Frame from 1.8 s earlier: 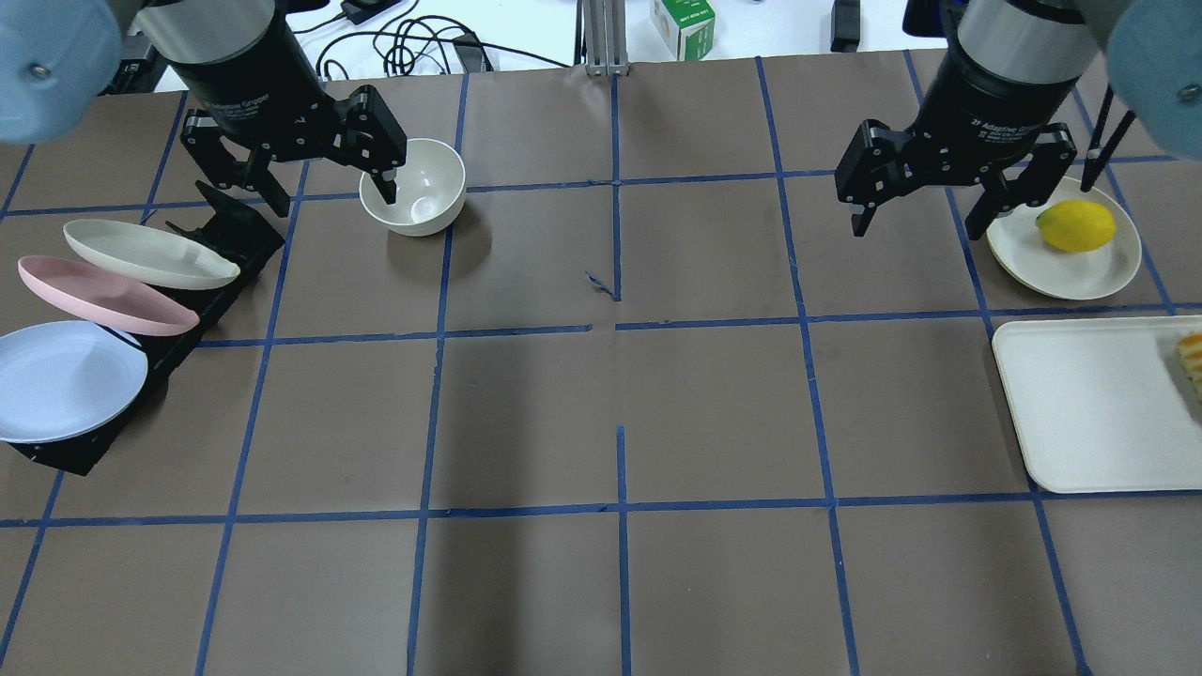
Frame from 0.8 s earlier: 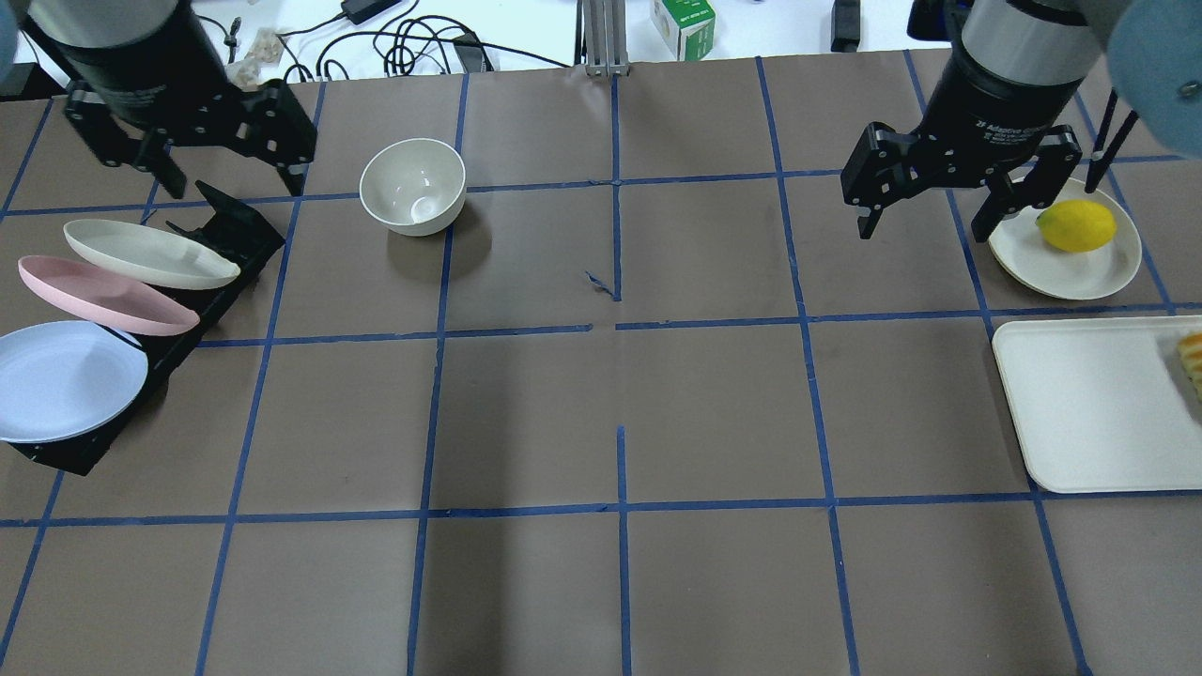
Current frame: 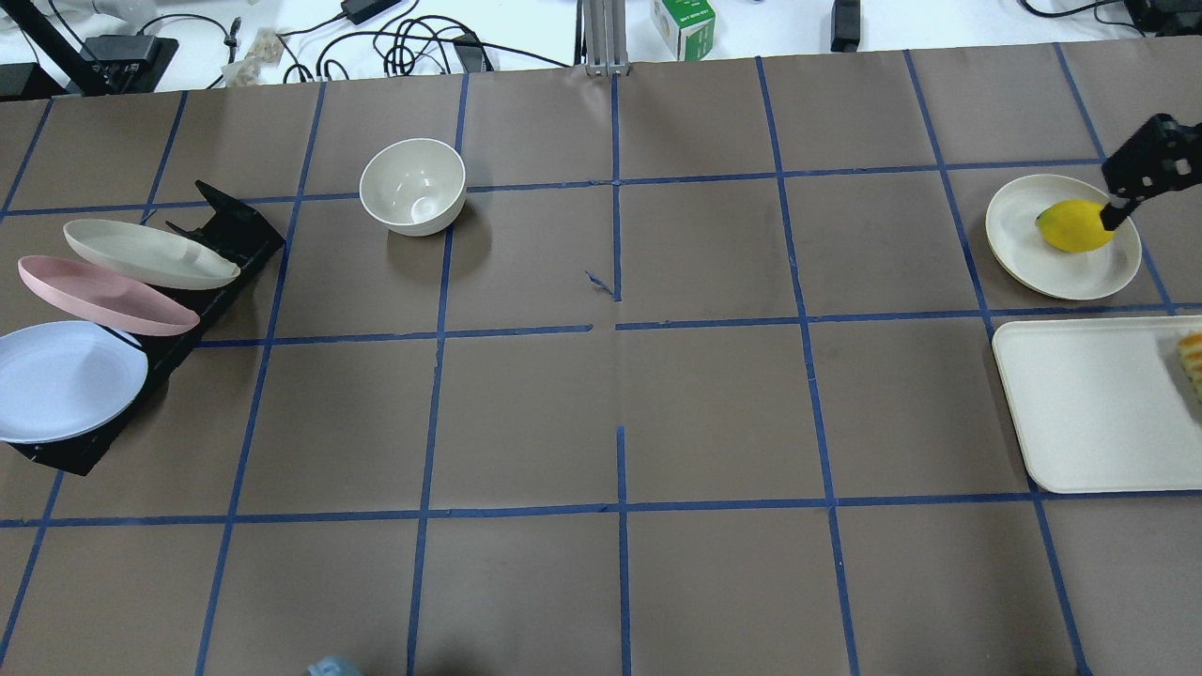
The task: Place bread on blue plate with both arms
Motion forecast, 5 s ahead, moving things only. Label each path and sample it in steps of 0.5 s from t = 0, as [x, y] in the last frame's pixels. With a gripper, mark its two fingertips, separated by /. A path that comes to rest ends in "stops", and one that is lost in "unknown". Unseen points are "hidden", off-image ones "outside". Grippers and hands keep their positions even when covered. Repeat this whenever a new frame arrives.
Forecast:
blue plate: [66, 381] [66, 381] [66, 381] [66, 381] [66, 381] [66, 381] [66, 381] [60, 376] [41, 380] [16, 385] [71, 375]
striped yellow bread: [1196, 364] [1196, 364] [1196, 364] [1196, 364] [1196, 364] [1196, 364] [1198, 328] [1175, 310] [1081, 278] [1000, 256] [916, 252]
robot's right gripper: [1106, 224]/outside outside outside [1195, 353]/outside [1187, 377]/outside [1199, 386]/outside outside [1180, 315]/[1193, 314] [1078, 265]/[1088, 265] [981, 243]/[990, 244] [889, 229]/[898, 231]

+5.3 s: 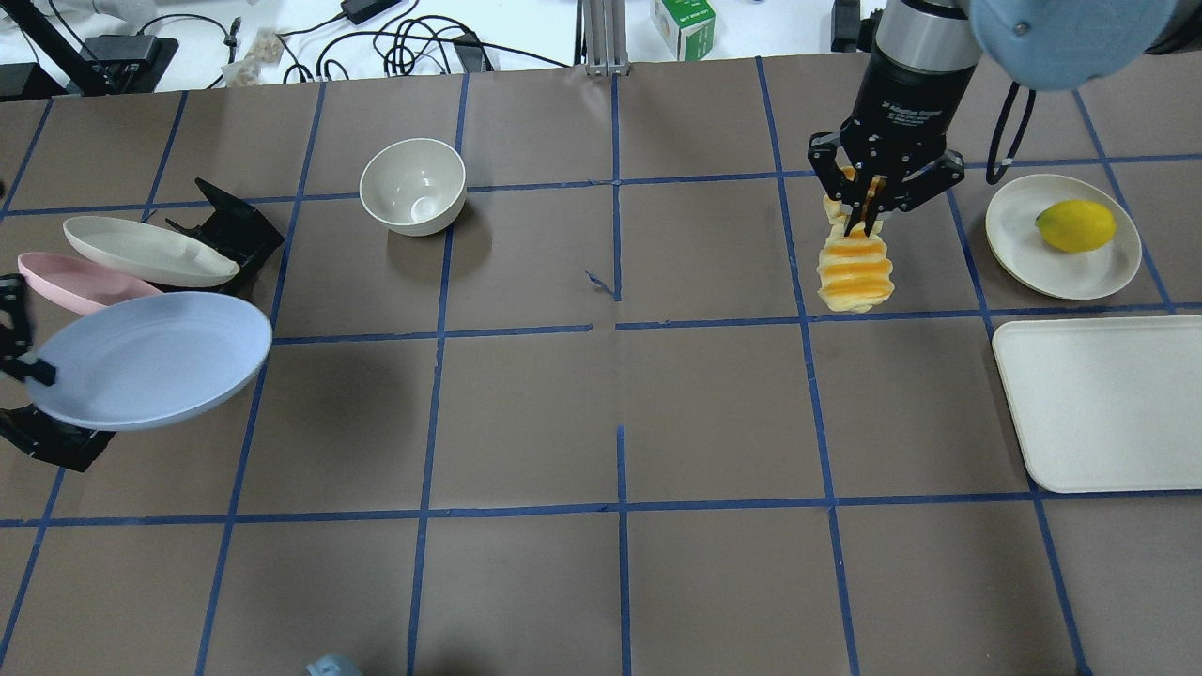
blue plate: [150, 361] [420, 344] [502, 343] [559, 345] [617, 347] [627, 347] stops
striped yellow bread: [853, 253] [780, 265] [732, 283] [687, 302] [641, 321] [625, 344] [626, 349] [632, 346] stops
robot's left gripper: [71, 381]/[71, 381] [332, 356]/[332, 356] [489, 365]/[489, 365] [549, 364]/[549, 364] [553, 365]/[564, 360] [490, 352]/[546, 328] [386, 305]/[463, 294] [302, 235]/[397, 232] [280, 222]/[381, 220] [288, 199]/[385, 197] [296, 202]/[392, 201]
robot's right gripper: [842, 236]/[852, 238] [780, 245]/[789, 247] [716, 255]/[725, 257] [663, 277]/[671, 279] [627, 305]/[635, 306] [619, 327]/[626, 328] [610, 333]/[630, 337] [591, 307]/[660, 322] [679, 252]/[760, 261] [791, 222]/[884, 236] [819, 219]/[917, 236]

